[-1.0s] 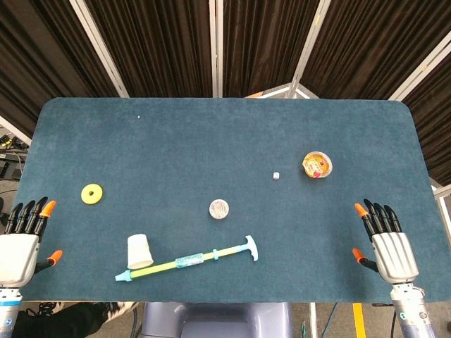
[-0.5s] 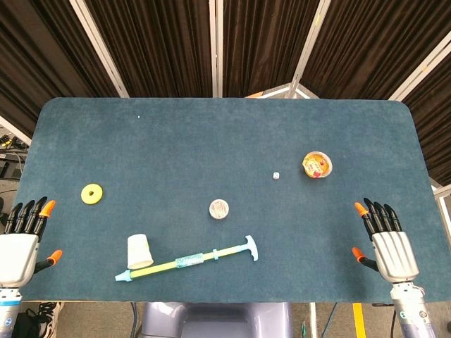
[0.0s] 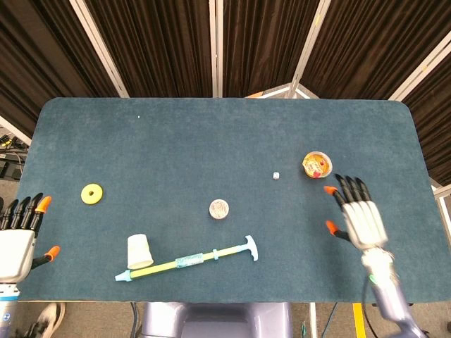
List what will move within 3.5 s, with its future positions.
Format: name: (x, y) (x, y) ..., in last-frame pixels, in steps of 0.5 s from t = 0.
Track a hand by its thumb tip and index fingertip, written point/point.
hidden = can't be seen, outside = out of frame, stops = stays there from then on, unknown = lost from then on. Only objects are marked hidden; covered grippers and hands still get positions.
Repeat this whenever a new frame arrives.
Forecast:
small white die: (276, 176) (276, 176) (276, 176) (276, 176) (276, 176) (273, 175) (273, 178) (284, 196)
left robot hand: (58, 248)/(49, 198) (55, 240)/(46, 190) (55, 238)/(43, 188) (54, 237)/(41, 187) (53, 237)/(40, 187) (53, 237)/(41, 187) (54, 237)/(41, 187) (57, 239)/(46, 189)
right robot hand: (328, 223)/(326, 188) (287, 192)/(283, 165) (282, 183)/(280, 163) (278, 182)/(276, 166) (276, 181)/(274, 168) (273, 179)/(272, 171) (275, 181)/(272, 172) (293, 199)/(289, 181)

